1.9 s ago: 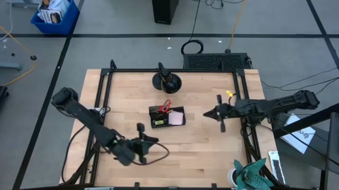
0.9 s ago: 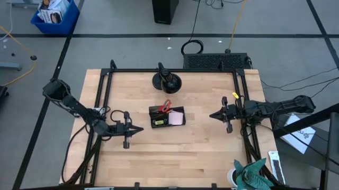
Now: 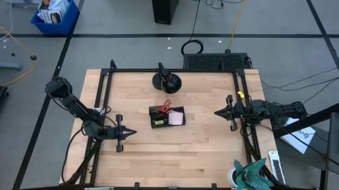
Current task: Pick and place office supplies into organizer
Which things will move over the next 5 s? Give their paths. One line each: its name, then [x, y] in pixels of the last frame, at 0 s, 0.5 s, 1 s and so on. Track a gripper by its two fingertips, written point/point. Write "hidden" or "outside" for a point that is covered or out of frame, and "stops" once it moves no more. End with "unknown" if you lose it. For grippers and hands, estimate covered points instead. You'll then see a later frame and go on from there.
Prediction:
robot's left gripper: [137, 132]/[137, 132] [144, 131]/[144, 131] [143, 126]/[143, 126] [145, 122]/[145, 122] [139, 119]/[139, 119] [137, 120]/[137, 120] [132, 116]/[132, 116] stops

